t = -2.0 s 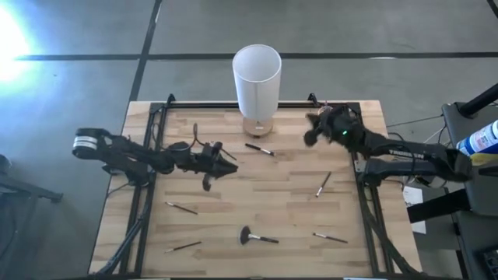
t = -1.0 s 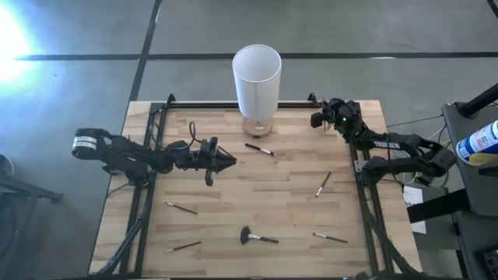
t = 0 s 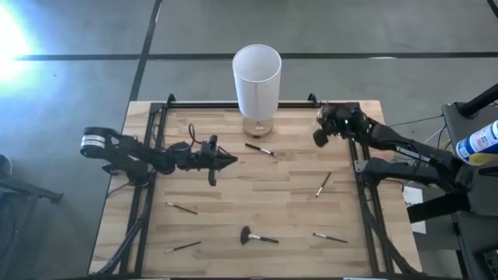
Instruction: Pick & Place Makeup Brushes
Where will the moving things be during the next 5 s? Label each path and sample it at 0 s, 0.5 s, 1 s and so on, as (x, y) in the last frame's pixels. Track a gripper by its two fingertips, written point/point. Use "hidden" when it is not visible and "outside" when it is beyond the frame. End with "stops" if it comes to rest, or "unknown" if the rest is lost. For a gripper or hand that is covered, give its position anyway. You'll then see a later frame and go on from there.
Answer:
small black and silver makeup brush: (323, 184) (323, 184) (323, 184) (326, 187) (330, 190) hidden hidden (323, 115) stops
robot's left gripper: (237, 158)/(237, 158) (240, 162)/(240, 162) (241, 162)/(241, 162) (241, 162)/(241, 162) (241, 162)/(241, 162) (241, 162)/(241, 162) (241, 162)/(241, 162) (240, 161)/(240, 161) (240, 161)/(240, 161) (240, 159)/(240, 159) (220, 178)/(220, 178)
robot's right gripper: (316, 121)/(317, 120) (312, 174)/(313, 174) (317, 196)/(317, 190) (318, 199)/(317, 194) (317, 197)/(317, 196) (307, 188)/(307, 187) (296, 120)/(296, 120) (322, 90)/(322, 90) (323, 100)/(323, 100) (321, 101)/(324, 100) (310, 120)/(310, 120)

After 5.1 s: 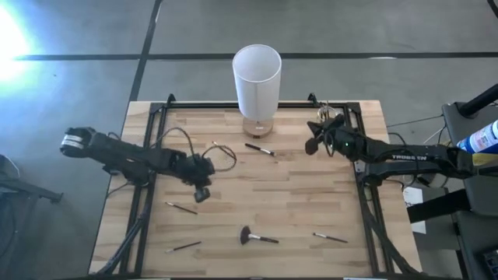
slim black makeup brush: (181, 208) hidden hidden (219, 195) (246, 183) (254, 194) (255, 210) (256, 220) (255, 223) (254, 222) (255, 213)
robot's left gripper: (212, 183)/(212, 183) (186, 208)/(187, 212) (187, 210)/(187, 212) (216, 199)/(216, 199) (254, 177)/(254, 177) (258, 178)/(258, 178) (232, 198)/(232, 198) (237, 215)/(237, 219) (238, 226)/(238, 230) (239, 225)/(239, 229) (236, 218)/(236, 218)
robot's right gripper: (308, 123)/(308, 123) (304, 129)/(304, 129) (304, 130)/(304, 130) (304, 130)/(304, 130) (304, 130)/(304, 130) (299, 138)/(299, 138) (291, 152)/(293, 149) (290, 152)/(292, 148) (290, 153)/(292, 148) (290, 152)/(292, 148) (290, 155)/(291, 152)

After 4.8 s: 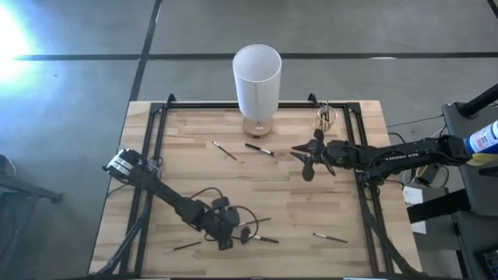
slim black makeup brush: (254, 222) (256, 199) (268, 180) (269, 178) hidden hidden (324, 109) hidden (326, 117) hidden (327, 117)
robot's left gripper: (236, 225)/(236, 225) (243, 203)/(243, 203) (253, 180)/(253, 180) (254, 175)/(254, 175) (254, 174)/(254, 174) (250, 162)/(250, 163) (234, 154)/(234, 154) (233, 153)/(233, 153) (231, 151)/(231, 151) (230, 153)/(230, 153) (231, 152)/(232, 155)
robot's right gripper: (290, 152)/(291, 149) (288, 163)/(289, 158) (272, 178)/(273, 171) (260, 180)/(261, 174) (258, 177)/(258, 176) (276, 151)/(276, 151) (326, 99)/(326, 99) (327, 101)/(327, 101) (326, 104)/(330, 103) (303, 129)/(305, 126) (281, 149)/(284, 142)

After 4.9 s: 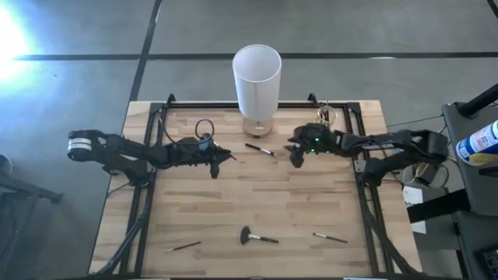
thick black foundation brush: (261, 149) (261, 149) (259, 152) (252, 157) (247, 162) (245, 163) (246, 158) (248, 151) (251, 151) (252, 154) (284, 130)
robot's left gripper: (231, 152)/(232, 155) (231, 153)/(232, 156) (231, 155)/(232, 158) (235, 156)/(236, 160) (239, 162)/(240, 166) (236, 168)/(236, 170) (241, 167)/(241, 168) (246, 159)/(246, 161) stops
robot's right gripper: (284, 146)/(287, 140) (272, 154)/(274, 147) (272, 155)/(273, 153) (268, 156)/(268, 156) (262, 165)/(262, 165) (259, 165)/(259, 165) (271, 155)/(272, 150) (264, 154)/(265, 145) (251, 154)/(251, 145) (250, 153)/(250, 152) (277, 127)/(277, 126)

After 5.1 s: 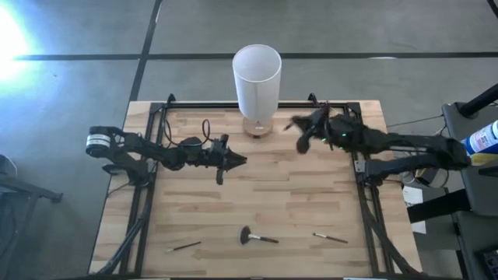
thick black foundation brush: (295, 121) hidden hidden hidden (324, 116) stops
robot's right gripper: (291, 118)/(292, 117) (330, 100)/(331, 100) (325, 108)/(326, 108) (323, 107)/(328, 105) (315, 135)/(315, 135) (313, 189)/(313, 189) (318, 233)/(319, 230) (314, 241)/(315, 235) (315, 238)/(315, 237) (303, 224)/(303, 223) (276, 170)/(276, 169)

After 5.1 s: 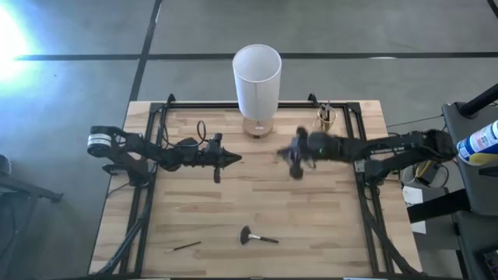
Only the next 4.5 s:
small black and silver makeup brush: hidden (316, 103) (324, 110) hidden hidden hidden (327, 116) stops
thin black makeup brush: (183, 247) (183, 247) (183, 247) (183, 247) (183, 247) (183, 247) (183, 247) (183, 247) (184, 247) (196, 231)
robot's left gripper: (242, 157)/(242, 157) (242, 157)/(242, 157) (242, 157)/(242, 157) (241, 156)/(241, 156) (235, 166)/(235, 166) (211, 196)/(211, 198) (183, 241)/(184, 246) (166, 253)/(168, 258) (167, 252)/(168, 255) (182, 243)/(182, 243)
robot's right gripper: (277, 154)/(277, 153) (316, 94)/(316, 94) (331, 99)/(331, 99) (330, 103)/(333, 103) (318, 114)/(318, 114) (308, 122)/(308, 122) (309, 121)/(309, 121) (307, 123)/(307, 123) (306, 125)/(306, 125) (304, 128)/(304, 128)

